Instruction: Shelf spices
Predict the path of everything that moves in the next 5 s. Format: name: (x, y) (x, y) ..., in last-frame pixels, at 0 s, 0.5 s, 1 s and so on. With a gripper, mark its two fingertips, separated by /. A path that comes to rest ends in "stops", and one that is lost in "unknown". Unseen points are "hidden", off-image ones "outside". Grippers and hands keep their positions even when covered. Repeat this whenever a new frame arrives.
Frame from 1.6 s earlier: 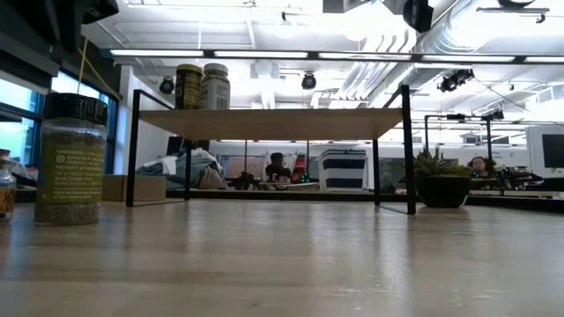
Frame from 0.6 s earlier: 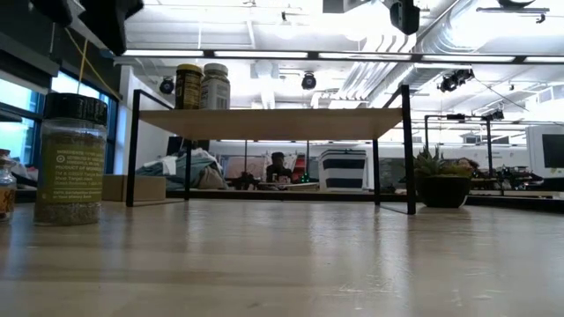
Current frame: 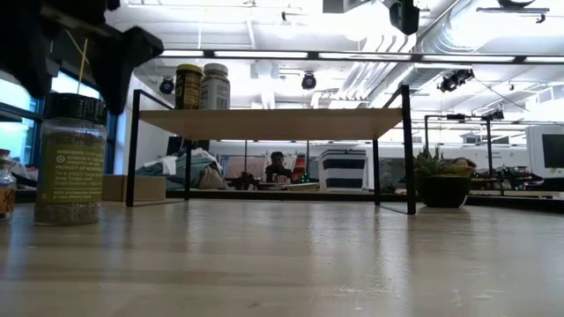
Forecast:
green-label spice jar with black lid: (71, 159) (173, 80) (274, 0) (252, 64) (261, 86) (260, 85) (260, 85) (260, 85) (260, 86) (255, 88) (248, 91)
robot's left gripper: (119, 113)/(45, 98) (114, 163)/(71, 167) outside (252, 65)/(251, 61) (258, 82)/(255, 76) (252, 55)/(250, 46) (303, 4)/outside (341, 46)/(342, 46) (298, 90)/(298, 90) (272, 109)/(272, 109) (264, 46)/(264, 46)

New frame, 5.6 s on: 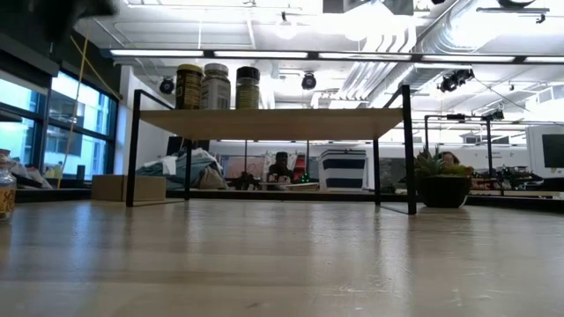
small corked glass jar: (2, 186) (2, 186) (2, 186) (2, 186) (29, 159) (173, 11) (213, 42) (253, 74) (285, 100) stops
robot's left gripper: (63, 37)/(25, 3) outside (6, 141)/outside (14, 179)/outside (13, 226)/outside (179, 38)/(157, 25) (283, 82)/(282, 77) (285, 106)/(283, 102) (305, 76)/(306, 70) (231, 58)/(239, 59) (211, 114)/(211, 114)

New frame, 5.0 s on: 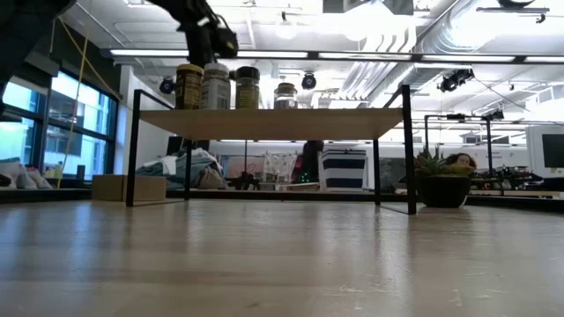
green-label spice jar with black lid: (248, 91) (247, 90) (241, 84) stops
dark bottle with yellow lid: (189, 90) (188, 89) (176, 80) (173, 77) stops
white-label bottle with white lid: (215, 89) (215, 88) (207, 79) stops
robot's left gripper: (211, 114)/(211, 114) (200, 148)/(200, 148) (199, 156)/(199, 156) (228, 84)/(228, 84) outside outside (143, 42)/(143, 42) (138, 37)/(138, 37) stops
robot's right gripper: outside outside outside outside outside outside outside outside (406, 2)/(406, 2) (420, 45)/(420, 45) (422, 98)/(422, 98)

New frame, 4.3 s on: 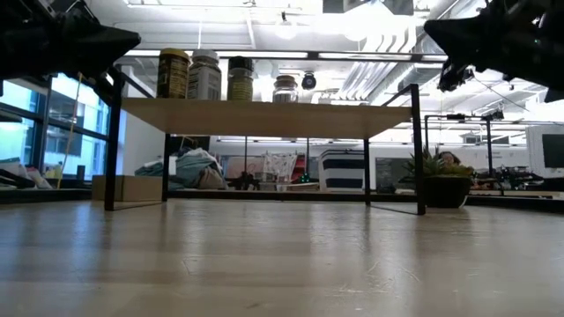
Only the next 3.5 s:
robot's right gripper: (421, 27)/(421, 27) (423, 83)/(423, 83) (432, 132)/(432, 132) (426, 152)/(426, 152) stops

